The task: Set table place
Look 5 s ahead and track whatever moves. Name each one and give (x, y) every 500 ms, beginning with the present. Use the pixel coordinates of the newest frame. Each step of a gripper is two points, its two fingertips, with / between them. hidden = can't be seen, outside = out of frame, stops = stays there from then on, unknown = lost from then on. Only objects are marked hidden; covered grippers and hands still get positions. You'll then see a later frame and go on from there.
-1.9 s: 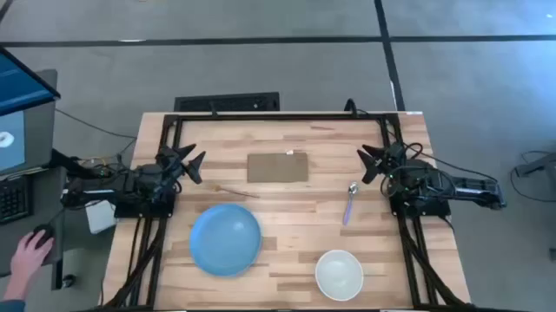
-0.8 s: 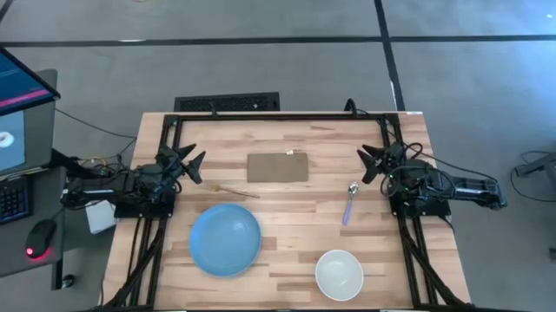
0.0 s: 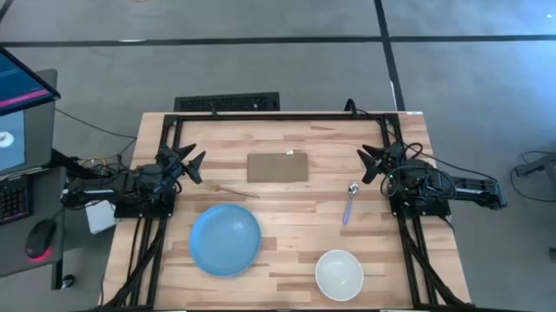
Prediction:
robot's right gripper: (357, 150)/(362, 146) (357, 150)/(362, 146) (358, 149)/(362, 144) (379, 131)/(384, 123) (357, 117)/(365, 105) (303, 131)/(310, 118) (270, 181)/(274, 170) (258, 207)/(263, 200) (254, 220)/(260, 213) stops

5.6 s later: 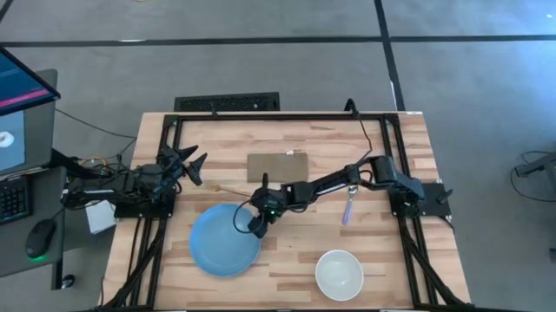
blue plate: (225, 239) (227, 241) (236, 246) (255, 241) (279, 230) (280, 228) stops
robot's right gripper: (249, 229)/(254, 222) (251, 227)/(256, 222) (257, 223)/(257, 223) (279, 210)/(279, 210) (295, 205)/(296, 204) (297, 205)/(301, 199) (297, 200)/(303, 191) (330, 211)/(334, 200) (346, 240)/(347, 226) (340, 257)/(341, 244) (339, 261)/(341, 248)

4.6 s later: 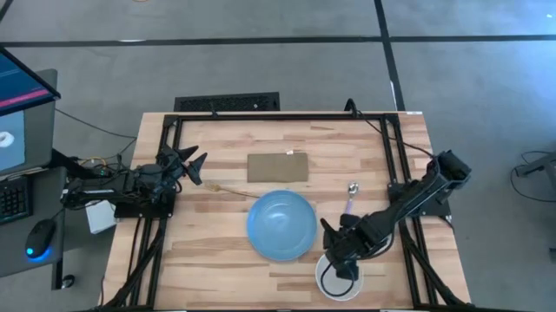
white bowl: (339, 275) (339, 275) (339, 275) (340, 276) (305, 223) (286, 212) (285, 221) stops
robot's right gripper: (340, 258)/(341, 245) (339, 261)/(340, 249) (338, 254)/(338, 253) (340, 254)/(340, 254) (309, 205)/(309, 205) (292, 197)/(292, 197) (291, 206)/(291, 206) (289, 207)/(289, 207) (289, 207)/(289, 207) (287, 216)/(287, 216) (289, 215)/(292, 210)

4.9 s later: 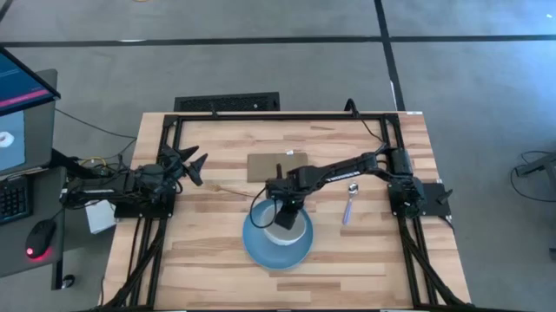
robot's right gripper: (288, 215)/(290, 211) (288, 216)/(292, 209) (288, 218)/(292, 210) (288, 219)/(292, 210) (289, 218)/(294, 209) (287, 219)/(291, 210) (281, 213)/(285, 200) (270, 200)/(272, 184) (267, 169)/(271, 154) (276, 135)/(280, 119) (300, 130)/(305, 116)

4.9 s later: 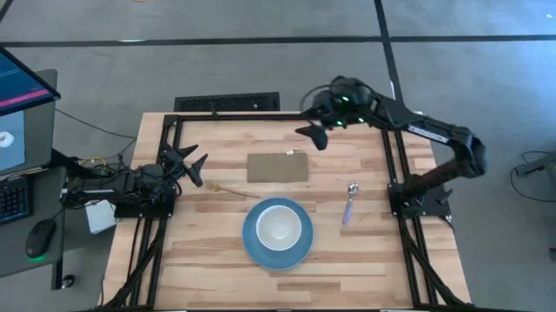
wooden fork: (233, 191) (233, 191) (233, 191) (233, 191) (233, 191) (233, 191) (233, 191) (233, 191) (240, 192) (246, 193) (262, 184)
robot's left gripper: (198, 146)/(207, 154) (199, 147)/(208, 155) (202, 147)/(209, 156) (191, 159)/(200, 165) (184, 175)/(196, 177) (198, 177)/(210, 179) (201, 184)/(212, 185) (207, 186)/(217, 187) (213, 186)/(215, 186) (224, 187)/(224, 187) (240, 173)/(240, 173)
robot's right gripper: (296, 132)/(300, 117) (317, 137)/(322, 124) (315, 136)/(320, 124) (315, 137)/(319, 124) (315, 136)/(320, 124) (315, 143)/(317, 130) stops

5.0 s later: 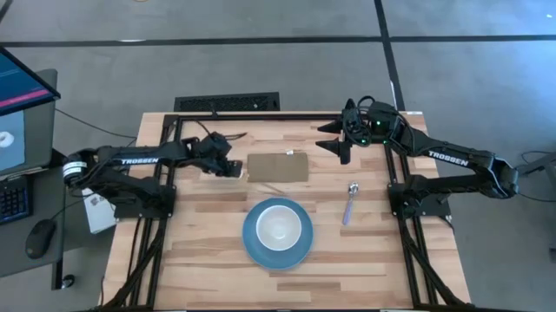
wooden fork: (262, 184) (277, 151) (293, 158) (297, 162) (301, 166) (304, 168) (306, 169) (308, 170) (308, 169) (310, 169) (324, 176)
robot's left gripper: (240, 173)/(240, 173) (249, 139)/(249, 139) (268, 136)/(268, 136) (283, 140)/(283, 140) (289, 141)/(289, 141) (287, 143)/(287, 143) (288, 143)/(288, 143) (291, 140)/(291, 140) (284, 130)/(284, 131) (261, 115)/(261, 116) (242, 102)/(242, 103)
robot's right gripper: (316, 143)/(317, 129) (315, 142)/(317, 130) (316, 143)/(316, 138) (315, 158)/(313, 152) (305, 173)/(305, 167) (303, 172)/(302, 167) (302, 173)/(302, 171) (304, 171)/(304, 171) (305, 170)/(305, 170) (308, 175)/(308, 174) (323, 179)/(323, 179)

